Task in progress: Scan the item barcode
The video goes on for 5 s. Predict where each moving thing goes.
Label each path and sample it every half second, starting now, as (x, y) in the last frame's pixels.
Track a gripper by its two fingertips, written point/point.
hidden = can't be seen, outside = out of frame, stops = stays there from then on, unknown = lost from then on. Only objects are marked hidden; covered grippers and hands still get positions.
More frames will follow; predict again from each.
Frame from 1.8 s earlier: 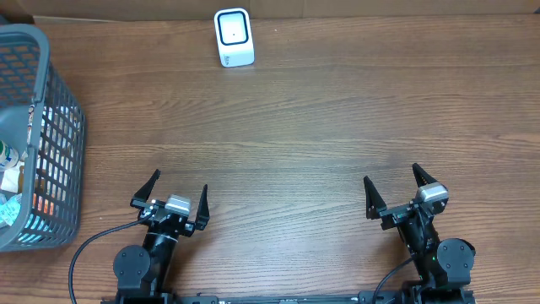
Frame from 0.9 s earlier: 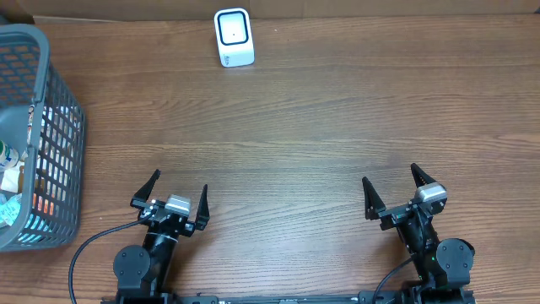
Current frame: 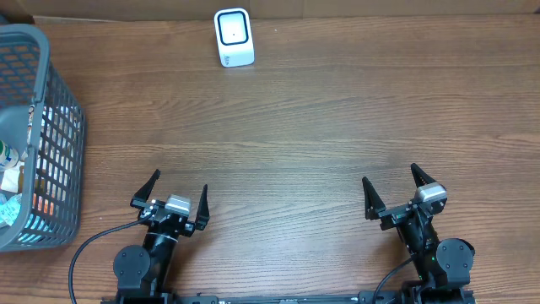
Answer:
robot's left gripper: (160, 172)/(205, 186) (160, 172)/(205, 186) (160, 172)/(205, 186) (159, 172)/(204, 186) (158, 172)/(204, 185) (151, 170)/(199, 181) (144, 147)/(194, 158) (149, 125)/(198, 133) (118, 117)/(168, 111) outside/(25, 102) outside/(11, 133)

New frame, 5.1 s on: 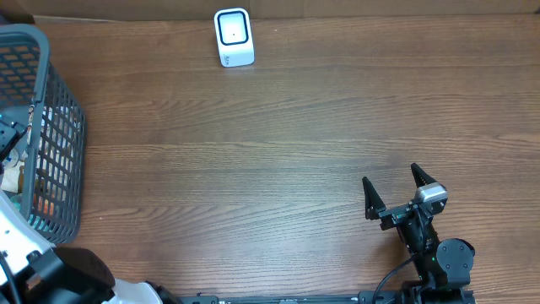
large teal wipes packet: (8, 209) hidden hidden hidden hidden hidden (2, 167) (44, 100) (164, 130) (216, 161) (256, 151)
robot's left gripper: outside/(11, 139) (6, 229)/(29, 192) (12, 230)/(36, 199) (13, 225)/(36, 200) (22, 224)/(41, 206) (29, 219)/(30, 218) outside (26, 81)/(27, 80) (175, 130)/(176, 130) (220, 155)/(220, 154) (259, 144)/(259, 144)

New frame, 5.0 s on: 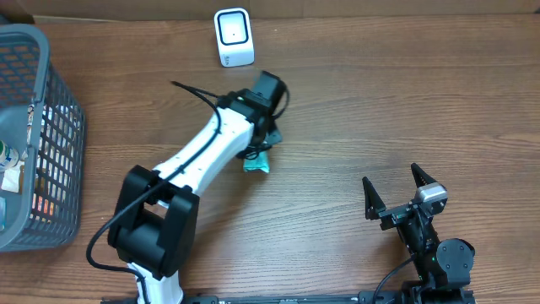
large teal wipes packet: (256, 151) (272, 149) (278, 144) stops
small orange tissue pack: (43, 205) (43, 205) (43, 205) (43, 205) (43, 205) (43, 205) (43, 205) (43, 205) (15, 180) hidden hidden
robot's left gripper: (259, 144)/(259, 144) (274, 141)/(276, 140) (253, 133)/(280, 129) (90, 97)/(122, 74) outside (5, 194)/(15, 167) (38, 219)/(48, 196) (46, 212)/(47, 211) (18, 187)/(19, 184) (32, 114)/(34, 111) (173, 109)/(176, 107)

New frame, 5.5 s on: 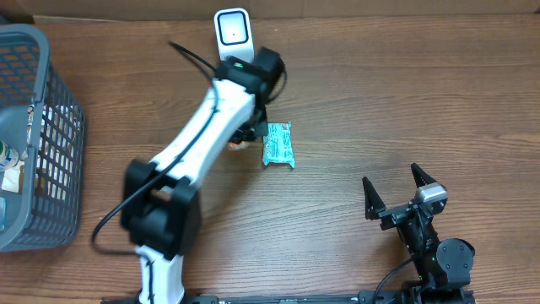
small orange tissue pack: (238, 135) (239, 156) stops
robot's left gripper: (237, 140)/(239, 140) (224, 159)/(252, 158) (221, 137)/(261, 133) (99, 106)/(148, 76) outside outside outside/(13, 173) outside/(10, 162) outside/(4, 185) outside/(7, 200) outside/(10, 209)

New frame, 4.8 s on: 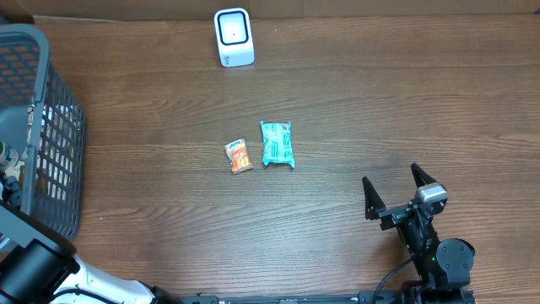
robot's left gripper: outside/(9, 208) outside/(1, 214) (5, 205)/(6, 205) outside outside (144, 112)/(145, 112) (200, 142)/(200, 142) (211, 164)/(235, 163) (202, 132)/(242, 129) (12, 97)/(64, 62) outside

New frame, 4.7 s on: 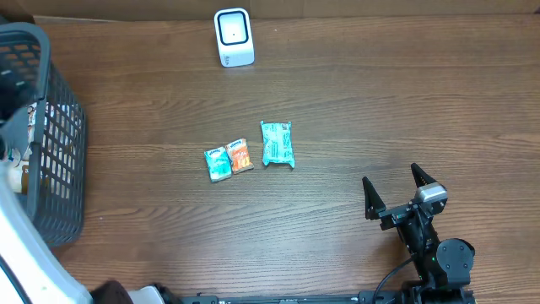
white jar with green lid: (7, 156) (7, 156) (7, 156) (7, 156) (7, 156) (6, 155) (1, 149) (11, 98) (63, 89) (144, 107) (190, 107)
robot's left gripper: outside/(3, 85) outside outside/(5, 128) outside/(9, 137) outside/(2, 134) outside outside outside (68, 89)/(98, 72) (126, 99)/(154, 90) (174, 98)/(199, 93)

